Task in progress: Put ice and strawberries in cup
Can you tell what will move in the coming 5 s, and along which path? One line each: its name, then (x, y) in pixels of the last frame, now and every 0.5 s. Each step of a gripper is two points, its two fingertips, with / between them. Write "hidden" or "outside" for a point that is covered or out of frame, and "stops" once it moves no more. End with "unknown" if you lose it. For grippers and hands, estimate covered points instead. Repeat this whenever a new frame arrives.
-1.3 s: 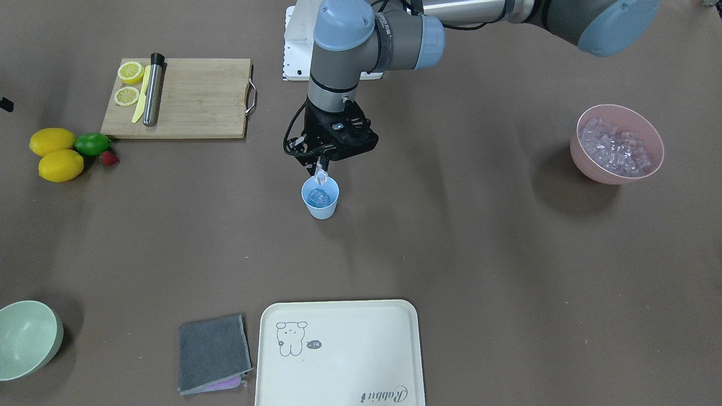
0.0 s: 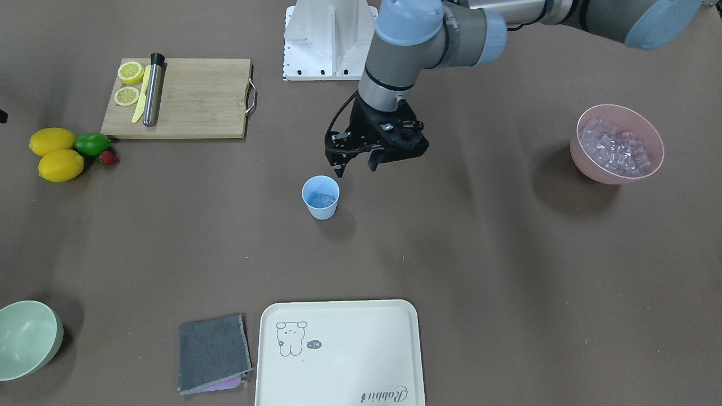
red strawberry: (108, 158) (108, 158) (108, 158) hidden hidden hidden hidden (141, 164) (222, 166) (297, 169) (316, 183)
robot's left gripper: (370, 169)/(339, 175) (435, 158)/(404, 161) (480, 162)/(447, 164) (505, 165)/(469, 167) (505, 165)/(468, 167) (505, 164)/(468, 166) (505, 164)/(468, 166) (523, 168)/(485, 171) (612, 176)/(569, 177) (662, 172)/(617, 172) (665, 168)/(619, 168)
robot's right gripper: (4, 121)/outside (71, 146)/(25, 160) (130, 149)/(89, 167) (129, 156)/(90, 175) (125, 160)/(90, 176) (122, 161)/(95, 174) (117, 163)/(102, 170) (144, 167)/(129, 175) (222, 171)/(206, 177) (307, 175)/(291, 179) (325, 191)/(308, 194)

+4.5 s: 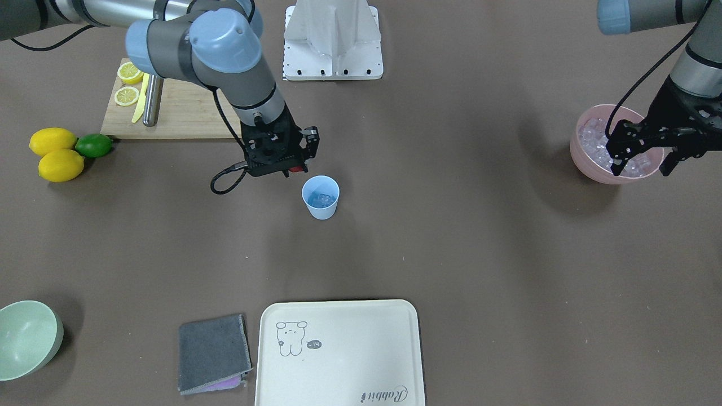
red strawberry: (296, 168) (314, 181) (319, 189) (316, 194) stops
robot's left gripper: (661, 173)/(616, 172) (665, 168)/(619, 168) (665, 168)/(619, 169) (669, 171)/(623, 172) outside/(695, 169) outside outside outside outside outside outside
robot's right gripper: (303, 173)/(287, 178) (324, 190)/(307, 193) (329, 192)/(312, 195) (337, 185)/(293, 191) (226, 191)/(178, 200) (46, 185)/outside outside outside outside outside outside

